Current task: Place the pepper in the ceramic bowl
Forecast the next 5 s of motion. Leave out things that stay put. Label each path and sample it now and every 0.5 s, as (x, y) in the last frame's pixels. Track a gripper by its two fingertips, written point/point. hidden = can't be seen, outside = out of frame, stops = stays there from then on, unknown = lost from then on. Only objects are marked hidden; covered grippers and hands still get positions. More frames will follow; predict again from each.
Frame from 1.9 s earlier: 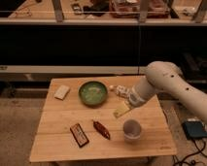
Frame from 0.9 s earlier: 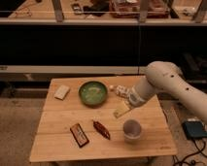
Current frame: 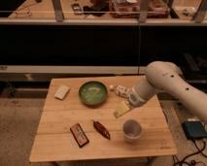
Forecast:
robot's right gripper: (127, 109)/(115, 117) (127, 109)/(115, 117) (127, 109)/(115, 117) (127, 109)/(115, 117) (123, 100)/(111, 109) (113, 103)/(101, 114) (113, 104)/(101, 115) (112, 106)/(101, 118) (107, 108)/(96, 120) (106, 111)/(94, 122) (106, 113)/(95, 123)

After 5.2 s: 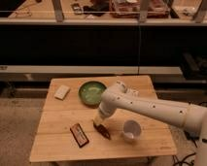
dark red pepper: (102, 130) (102, 130) (102, 130) (102, 130) (102, 130) (102, 130) (102, 130) (100, 128) (100, 119) (102, 105) (98, 92)
robot's right gripper: (107, 114)/(96, 124) (106, 115)/(95, 124) (105, 117)/(94, 127) (104, 118)/(93, 129) (104, 121)/(94, 132) (104, 121)/(94, 133) (102, 124)/(97, 130) (99, 127)/(97, 130) (97, 117)/(94, 119) (103, 102)/(100, 103) (97, 90)/(94, 91)

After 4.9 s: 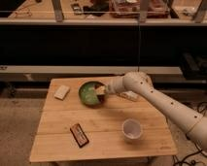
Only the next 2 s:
dark red pepper: (100, 93) (93, 91) (92, 88) (93, 89) (94, 89)
robot's right gripper: (99, 91)/(96, 92) (92, 89)/(89, 90) (91, 86)/(88, 86) (95, 86)/(89, 88) (95, 88)/(87, 91)

